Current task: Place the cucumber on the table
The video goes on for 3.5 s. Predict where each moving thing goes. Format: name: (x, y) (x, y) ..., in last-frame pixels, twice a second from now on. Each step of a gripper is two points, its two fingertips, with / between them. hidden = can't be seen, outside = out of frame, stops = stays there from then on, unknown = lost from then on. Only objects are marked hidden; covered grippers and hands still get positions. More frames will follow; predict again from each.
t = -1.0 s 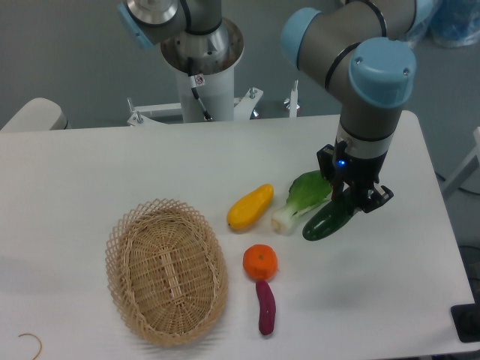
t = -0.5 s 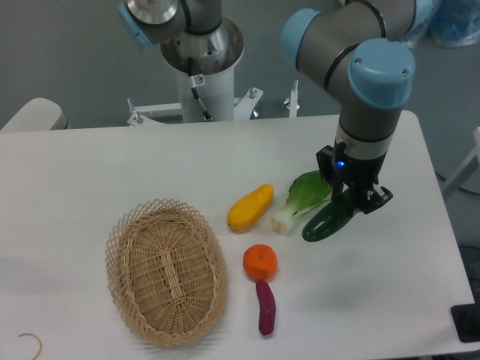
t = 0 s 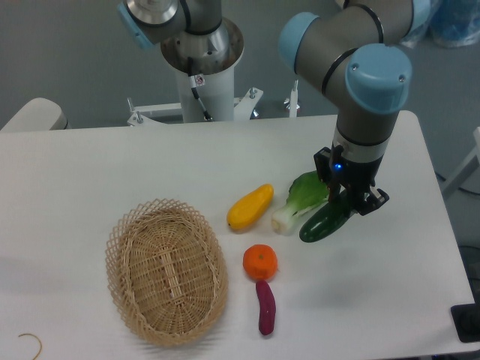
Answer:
dark green cucumber: (331, 215) (339, 239) (351, 270) (349, 288) (335, 289) (325, 289) stops
gripper: (347, 211)/(336, 201) (349, 222)/(337, 213) (363, 264)/(349, 258) (354, 290)/(340, 285) (334, 284)/(322, 279) (350, 288)/(309, 274) (377, 291)/(331, 276) (434, 231)/(387, 208)

